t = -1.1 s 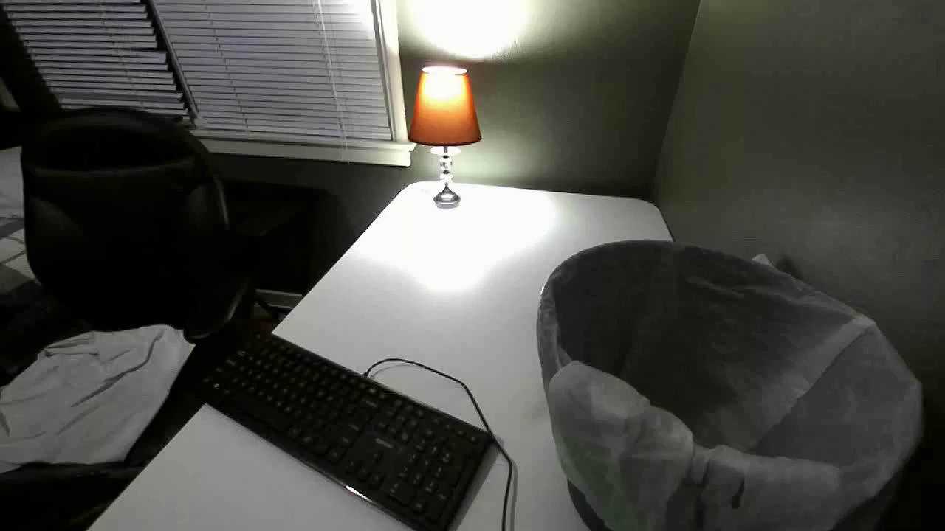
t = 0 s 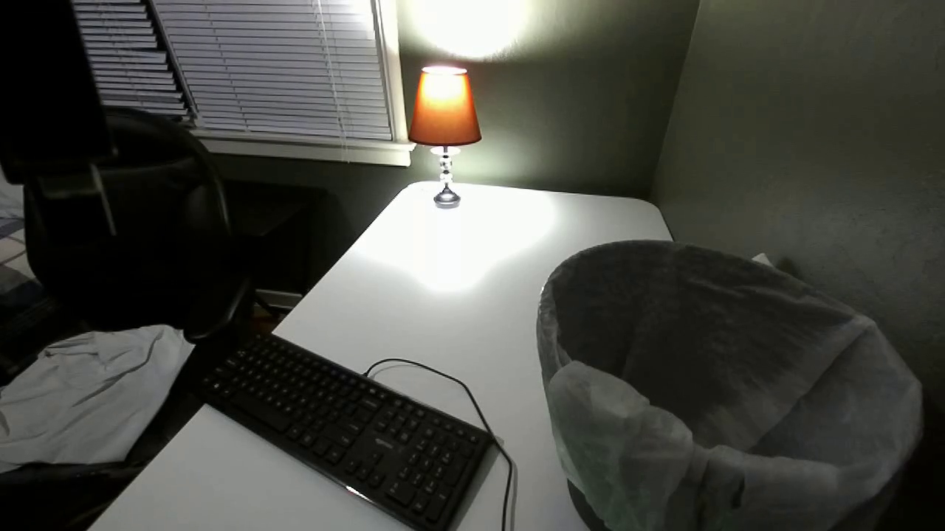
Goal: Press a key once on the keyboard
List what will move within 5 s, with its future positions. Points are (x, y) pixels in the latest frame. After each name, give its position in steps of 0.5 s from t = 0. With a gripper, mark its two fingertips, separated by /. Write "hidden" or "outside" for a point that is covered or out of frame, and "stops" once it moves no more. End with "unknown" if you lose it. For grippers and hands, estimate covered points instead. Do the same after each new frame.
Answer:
gripper: (85, 244)/(40, 189) (244, 324)/(203, 249) (288, 385)/(259, 301) (323, 431)/(311, 333) (322, 460)/(321, 356) (327, 472)/(333, 367) (368, 503)/(379, 400) (386, 498)/(393, 454) (413, 489)/(413, 488) (422, 493)/(422, 492) (421, 490)/(421, 490)

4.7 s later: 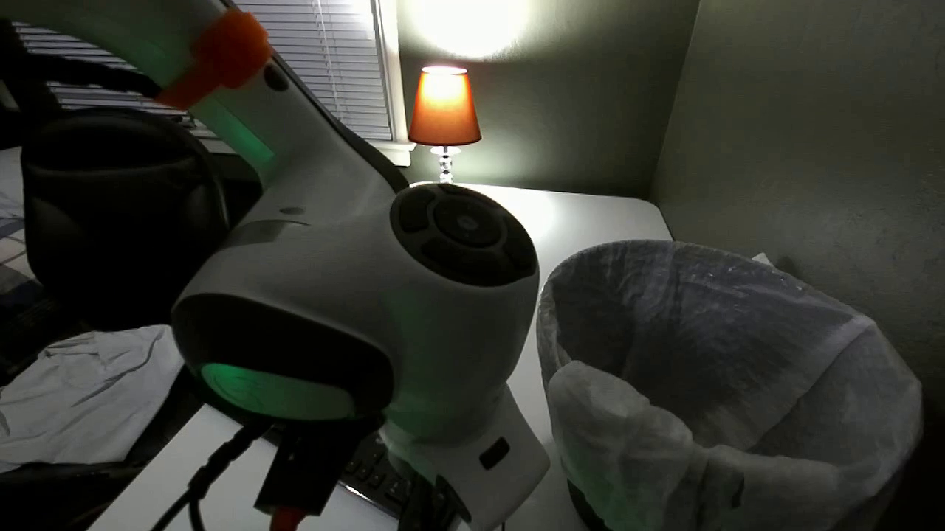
gripper: (420, 489)/(420, 488) (423, 494)/(423, 493) (428, 502)/(429, 501) (430, 504)/(430, 504) (432, 504)/(432, 503) (433, 505)/(433, 504) (433, 505)/(433, 504) (435, 500)/(435, 499) (437, 488)/(437, 486) (436, 505)/(440, 457) (430, 519)/(438, 437)

